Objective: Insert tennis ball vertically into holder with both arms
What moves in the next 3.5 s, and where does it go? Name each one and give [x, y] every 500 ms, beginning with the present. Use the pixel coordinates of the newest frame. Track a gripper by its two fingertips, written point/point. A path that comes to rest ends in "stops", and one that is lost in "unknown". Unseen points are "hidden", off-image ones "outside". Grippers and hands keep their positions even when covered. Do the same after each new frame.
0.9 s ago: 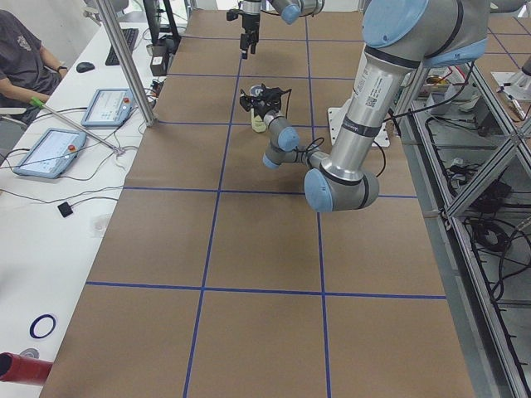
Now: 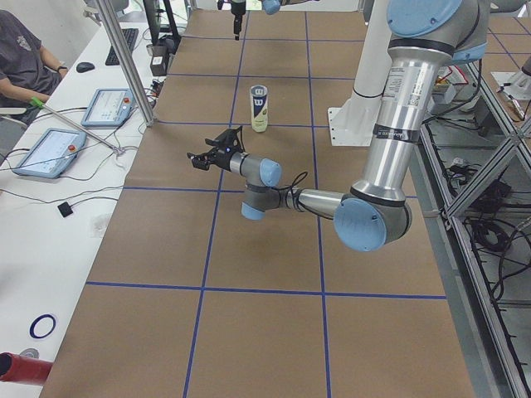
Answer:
robot's left gripper: [190, 153]/[206, 140] [169, 192]/[182, 176] [170, 222]/[182, 202] [182, 235]/[190, 211] [192, 230]/[197, 204] [206, 242]/[208, 216] stops
robot's right gripper: [238, 41]/[240, 33] [236, 33]/[236, 24] [234, 29]/[235, 20] [235, 25]/[234, 16] [237, 22]/[235, 13] [240, 17]/[238, 10] stops

